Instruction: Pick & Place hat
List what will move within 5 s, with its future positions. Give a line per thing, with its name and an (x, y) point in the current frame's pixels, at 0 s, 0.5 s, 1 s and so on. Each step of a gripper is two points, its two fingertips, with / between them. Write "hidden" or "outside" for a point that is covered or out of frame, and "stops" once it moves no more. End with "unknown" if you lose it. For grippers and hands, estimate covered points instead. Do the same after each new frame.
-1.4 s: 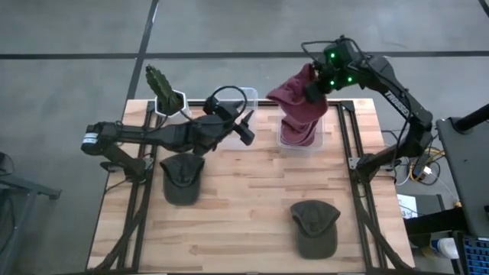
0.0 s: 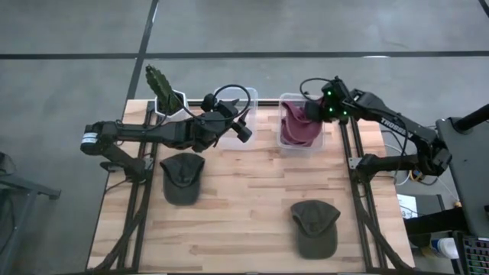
robot's left gripper: (238, 99)/(247, 107) (238, 100)/(247, 108) (237, 99)/(247, 107) (238, 100)/(248, 108) (238, 99)/(247, 108) (238, 100)/(247, 108) (238, 101)/(247, 108) (238, 101)/(247, 109) (242, 113)/(251, 122) (245, 132)/(253, 142) (242, 143)/(250, 151)
robot's right gripper: (311, 117)/(313, 118) (307, 113)/(309, 113) (304, 117)/(310, 118) (312, 116)/(320, 116) (311, 106)/(316, 103) (311, 118)/(311, 118) (305, 121)/(305, 121) (316, 115)/(316, 115) (323, 134)/(323, 134) (322, 174)/(322, 174) (338, 199)/(338, 198)

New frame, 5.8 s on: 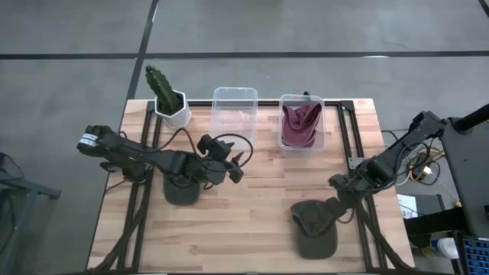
dark gray cap: (316, 228) (316, 228) (316, 228) (316, 229) (314, 230) (312, 230) (306, 217) (296, 195) (284, 171) (258, 140) (233, 108)
robot's left gripper: (235, 143)/(243, 151) (234, 143)/(243, 151) (234, 143)/(242, 150) (234, 142)/(242, 150) (234, 142)/(242, 150) (234, 142)/(242, 150) (234, 142)/(242, 150) (231, 139)/(239, 147) (219, 136)/(226, 145) stops
robot's right gripper: (335, 215)/(342, 211) (335, 220)/(346, 216) (328, 225)/(340, 221) (330, 234)/(342, 231) (322, 237)/(334, 235) (315, 238)/(326, 236) (317, 233)/(320, 233) (308, 223)/(308, 223) (296, 172)/(296, 172) (273, 138)/(273, 138) (245, 111)/(245, 111)

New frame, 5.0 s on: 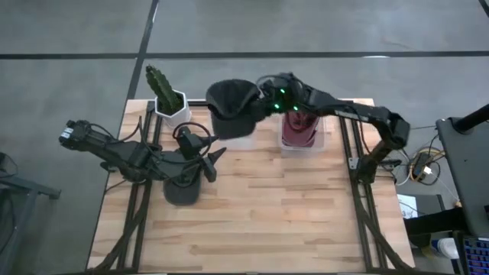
dark gray cap: (233, 108) (232, 106) (231, 105) (233, 109) (235, 115) (238, 121) stops
robot's left gripper: (218, 137)/(225, 146) (217, 137)/(224, 146) (217, 137)/(224, 146) (217, 137)/(224, 146) (217, 138)/(224, 148) (216, 143)/(223, 153) (202, 147)/(210, 155) (173, 160)/(183, 163) (161, 171)/(172, 173) (156, 178)/(167, 179) (165, 182)/(176, 183)
robot's right gripper: (245, 111)/(245, 111) (242, 106)/(242, 106) (243, 106)/(244, 106) (241, 105)/(246, 104) (248, 98)/(252, 97) (255, 103)/(257, 100) (272, 123)/(273, 121) (289, 139)/(289, 137) stops

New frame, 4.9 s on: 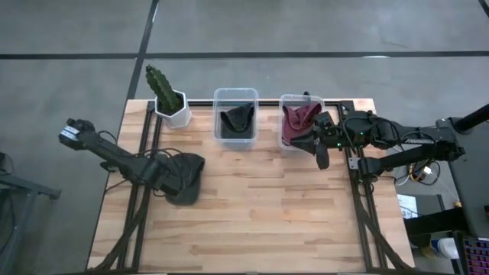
dark gray cap: (183, 178) (191, 180) (199, 182) (209, 167) (222, 139) (234, 111) (238, 107) stops
robot's left gripper: (162, 180)/(173, 181) (169, 180)/(179, 180) (190, 188)/(197, 187) (208, 179)/(208, 178) (212, 147)/(212, 147) (225, 109)/(225, 109) (230, 100)/(230, 100) (232, 104)/(233, 104) stops

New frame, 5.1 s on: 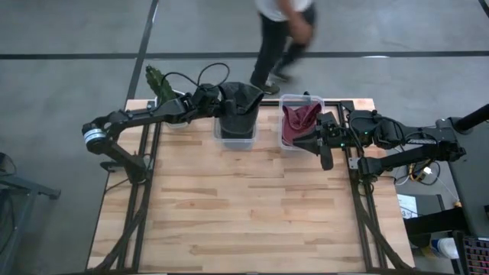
robot's left gripper: (232, 105)/(233, 104) (228, 103)/(233, 102) (224, 100)/(230, 100) (214, 85)/(220, 85) (221, 89)/(227, 91) (216, 100)/(223, 102) (225, 106)/(231, 108) (223, 103)/(229, 106) (222, 103)/(228, 106) (215, 131)/(218, 138) (206, 144)/(207, 152)
robot's right gripper: (293, 143)/(293, 141) (293, 144)/(293, 142) (294, 147)/(293, 145) (293, 147)/(293, 144) (293, 146)/(293, 144) (292, 146)/(292, 144) (292, 146)/(291, 144) (292, 146)/(291, 144) (292, 146)/(292, 144) (312, 147)/(312, 144) (325, 152)/(324, 149)

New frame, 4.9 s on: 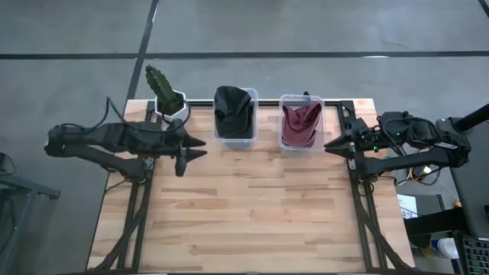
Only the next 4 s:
robot's left gripper: (206, 143)/(207, 150) (200, 153)/(199, 159) (195, 157)/(193, 163) (196, 157)/(195, 164) (198, 160)/(198, 167) (199, 164)/(199, 171) (198, 160)/(198, 167) (199, 164)/(199, 171) (199, 164)/(199, 171)
robot's right gripper: (324, 151)/(323, 148) (325, 162)/(324, 159) (326, 165)/(324, 162) (314, 172)/(313, 170) (311, 175)/(310, 172) stops

